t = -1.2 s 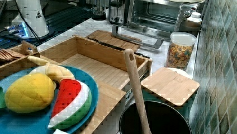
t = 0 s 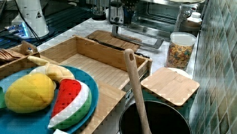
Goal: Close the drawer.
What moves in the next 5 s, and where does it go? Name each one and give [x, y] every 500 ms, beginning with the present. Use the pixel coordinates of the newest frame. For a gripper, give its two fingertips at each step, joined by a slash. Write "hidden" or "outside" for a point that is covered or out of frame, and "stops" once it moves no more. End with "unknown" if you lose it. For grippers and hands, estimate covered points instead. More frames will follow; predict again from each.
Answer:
wooden drawer with black handle: [98, 64] [98, 64] [98, 64] [97, 65] [95, 66] [90, 70] [78, 81] [68, 89] stops
black robot gripper: [127, 24]/[129, 23] [126, 35]/[127, 34] [124, 46]/[126, 45] [122, 51]/[124, 51] [118, 53]/[120, 52] [113, 56]/[115, 55] [98, 66]/[101, 65] [87, 74]/[89, 73] stops

